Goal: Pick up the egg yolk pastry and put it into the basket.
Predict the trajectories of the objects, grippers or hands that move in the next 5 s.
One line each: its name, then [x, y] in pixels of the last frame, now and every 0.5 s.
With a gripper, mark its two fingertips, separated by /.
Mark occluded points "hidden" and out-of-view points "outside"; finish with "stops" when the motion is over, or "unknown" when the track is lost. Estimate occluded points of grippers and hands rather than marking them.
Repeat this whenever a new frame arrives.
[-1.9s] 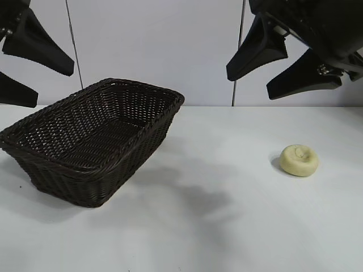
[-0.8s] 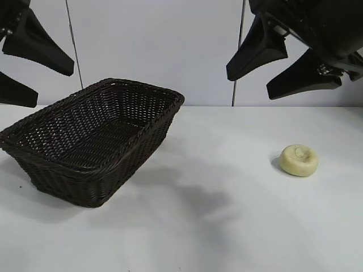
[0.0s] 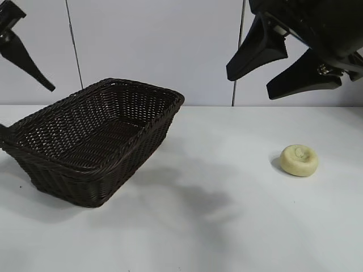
dark brown wicker basket: [94, 141] [94, 141] [94, 141] [94, 141] [94, 141] [95, 140] [99, 139] [102, 138] [123, 118] [133, 129] [131, 148]
robot's left gripper: [17, 132]/[46, 102] outside/[26, 114] outside/[12, 135] [21, 180]/[56, 152] [42, 189]/[71, 164] [49, 194]/[76, 169] [60, 186]/[66, 180] [38, 176]/[43, 171] [48, 109]/[54, 107] [62, 127]/[68, 126] [65, 154]/[70, 153]

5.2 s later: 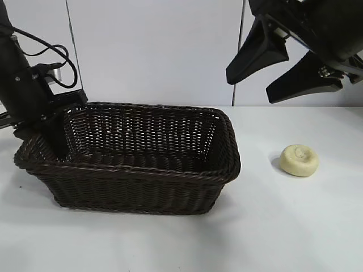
robot's left gripper: [62, 160]/[67, 159] [64, 159]/[69, 158] [50, 155]/[77, 149] [28, 114]/[57, 110] outside/[0, 111] outside outside outside stops

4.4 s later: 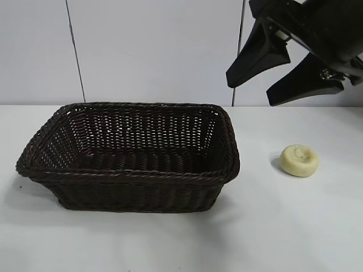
pale yellow egg yolk pastry: [299, 160] [299, 160] [299, 160] [299, 160] [299, 160] [299, 160] [304, 144] [293, 89] [233, 65] [161, 68] [139, 113]
robot's right gripper: [236, 87]/[262, 100] [236, 85]/[263, 99] [239, 82]/[266, 89] [288, 93]/[314, 99] [292, 124]/[318, 129] [289, 160]/[313, 164] [305, 156]/[306, 156] [316, 78]/[318, 78] [244, 61]/[245, 62] [143, 52]/[145, 53] [139, 118]/[140, 118]

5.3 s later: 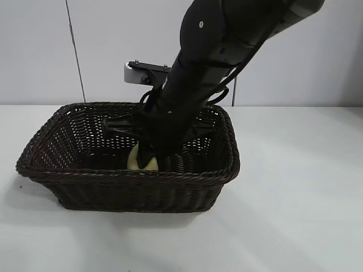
robot's right gripper: [140, 163]/[144, 163] [134, 161]/[163, 161] [169, 116]/[199, 115] [219, 106]/[247, 105] [303, 95]/[332, 96] [306, 103]/[336, 105] [346, 137]/outside outside outside stops

